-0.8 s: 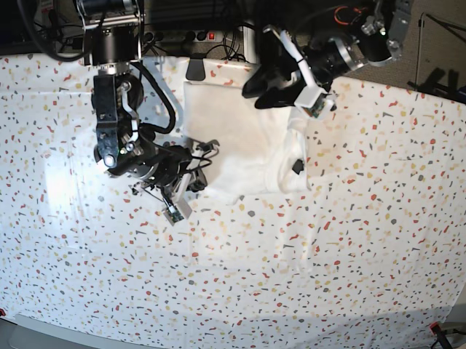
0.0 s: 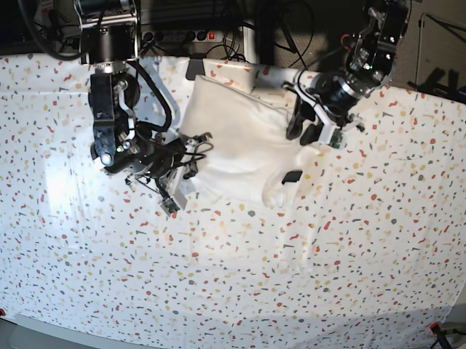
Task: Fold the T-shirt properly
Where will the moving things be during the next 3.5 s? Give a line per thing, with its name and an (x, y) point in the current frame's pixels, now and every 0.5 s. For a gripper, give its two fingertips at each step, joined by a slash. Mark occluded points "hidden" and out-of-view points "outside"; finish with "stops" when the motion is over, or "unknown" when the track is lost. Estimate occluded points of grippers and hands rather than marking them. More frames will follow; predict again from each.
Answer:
white T-shirt: (242, 144) (256, 175) (275, 181) stops
robot's left gripper: (304, 134)/(293, 128) (317, 200)/(307, 197) (316, 225)/(306, 221) (353, 232)/(345, 229) (411, 171)/(403, 169) (423, 65)/(415, 64) (407, 12)/(401, 13) outside
robot's right gripper: (201, 176)/(200, 177) (219, 155)/(219, 155) (253, 157)/(252, 158) (240, 188)/(239, 189) (173, 155)/(172, 155) (154, 63)/(153, 64) (165, 6)/(164, 6) (157, 12)/(156, 12)

